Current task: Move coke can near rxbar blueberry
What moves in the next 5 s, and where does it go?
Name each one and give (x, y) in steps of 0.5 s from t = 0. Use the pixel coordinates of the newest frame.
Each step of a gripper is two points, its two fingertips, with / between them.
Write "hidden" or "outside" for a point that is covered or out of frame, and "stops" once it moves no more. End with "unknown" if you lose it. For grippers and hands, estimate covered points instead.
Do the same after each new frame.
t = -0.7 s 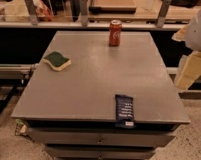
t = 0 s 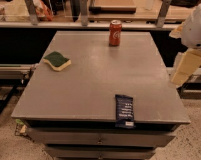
robot gripper with cream fingers: (172, 85)/(170, 35) (157, 70)/(163, 28) (142, 55)/(156, 22) (138, 53)/(154, 20) (133, 52)/(149, 22) (123, 49)/(141, 25) (109, 45)/(126, 27) (103, 41)/(118, 27) (102, 38)/(113, 28) (104, 36)/(112, 29) (111, 35)/(116, 30)

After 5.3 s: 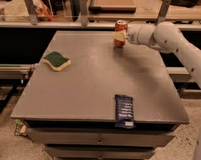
red coke can: (120, 34) (128, 41) (138, 51) (153, 58) (164, 65) (159, 70) (152, 74) (144, 78) (139, 80) stops
robot gripper with cream fingers: (112, 35)/(118, 31) (119, 43)/(125, 37) (129, 52)/(135, 46) (143, 59)/(150, 52) (152, 67)/(160, 59) (148, 74)/(156, 63) (140, 80)/(149, 66) (133, 85)/(141, 69) (128, 86)/(135, 70) (127, 88)/(135, 68) (134, 94)/(141, 64)

